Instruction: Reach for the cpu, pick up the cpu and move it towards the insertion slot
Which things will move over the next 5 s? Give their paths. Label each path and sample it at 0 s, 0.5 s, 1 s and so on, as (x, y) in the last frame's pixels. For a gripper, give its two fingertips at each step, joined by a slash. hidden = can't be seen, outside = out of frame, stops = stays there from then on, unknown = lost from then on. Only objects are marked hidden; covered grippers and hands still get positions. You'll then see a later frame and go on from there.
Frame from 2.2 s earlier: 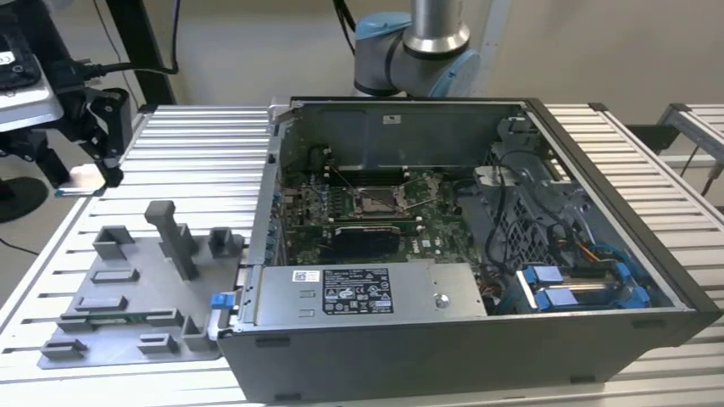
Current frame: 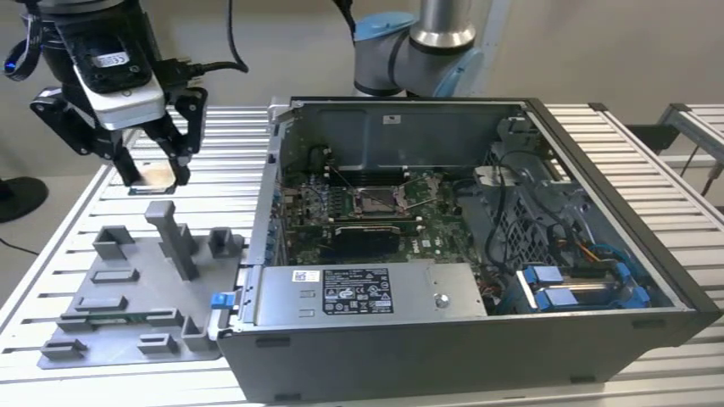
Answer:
square silver CPU: (153, 179) (169, 178) (184, 177) (196, 177) (208, 176) (224, 176) (242, 176) (256, 175) (271, 175) (286, 174) (301, 173)
black two-finger gripper: (132, 184)/(182, 182) (147, 184)/(197, 182) (162, 183)/(212, 182) (173, 183)/(223, 181) (184, 182)/(234, 181) (201, 182)/(250, 181) (219, 182)/(268, 181) (234, 181)/(282, 181) (248, 181)/(297, 181) (263, 181)/(311, 181) (277, 180)/(326, 180)

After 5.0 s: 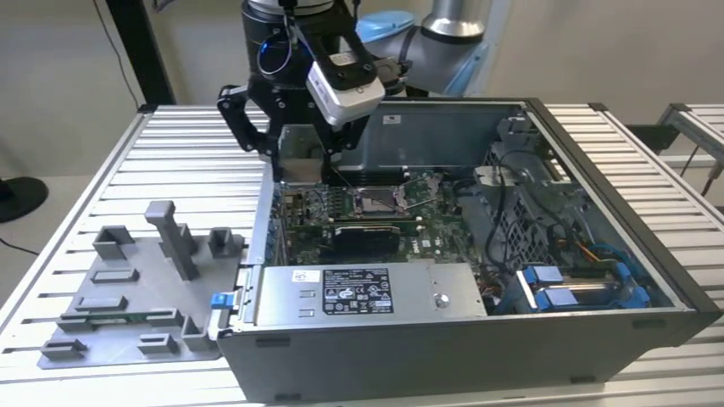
square silver CPU: (301, 173) (312, 173) (321, 172) (330, 172) (339, 172) (355, 172) (371, 171) (387, 171) (395, 171) stops
black two-finger gripper: (277, 180)/(326, 180) (288, 180)/(336, 180) (298, 180)/(346, 180) (307, 179)/(355, 179) (316, 179)/(363, 179) (332, 178)/(379, 178) (348, 178)/(394, 177) (364, 178)/(410, 177) (372, 177)/(418, 176) (375, 177)/(421, 176) (378, 177)/(424, 176)

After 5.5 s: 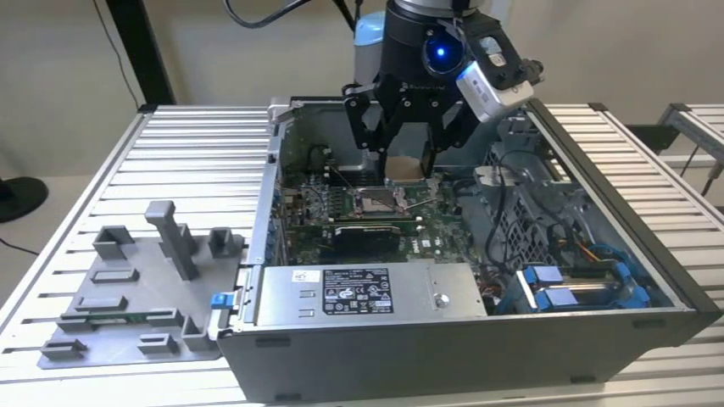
square silver CPU: (404, 170) (405, 170) (405, 170) (405, 168) (404, 166) (402, 161) (400, 156) (399, 150) (397, 144) (395, 138) (393, 130)
black two-finger gripper: (381, 176)/(427, 176) (382, 176)/(427, 176) (382, 176)/(428, 176) (382, 175)/(427, 175) (381, 172)/(427, 171) (380, 168)/(425, 167) (379, 163)/(422, 162) (378, 158)/(420, 157) (376, 152)/(418, 151) (374, 146)/(415, 145) (373, 138)/(413, 137)

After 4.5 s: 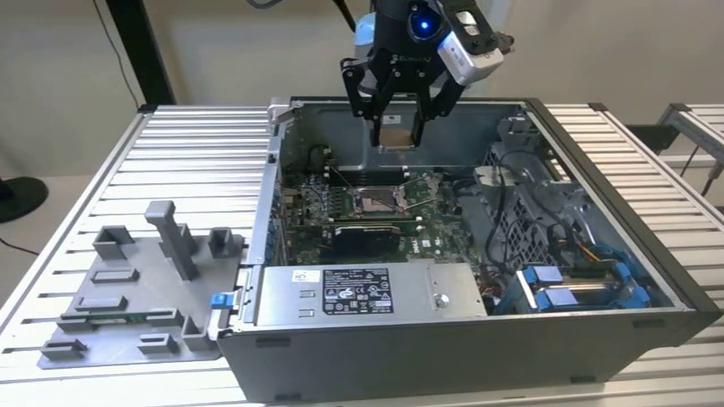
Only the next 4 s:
square silver CPU: (395, 138) (393, 130) (391, 124) (390, 120) (391, 117) (391, 113) (391, 109) stops
black two-finger gripper: (374, 146)/(415, 145) (373, 138)/(413, 137) (371, 131)/(410, 131) (371, 127)/(410, 127) (372, 124)/(409, 124) (372, 120)/(409, 120) (373, 116)/(409, 116) stops

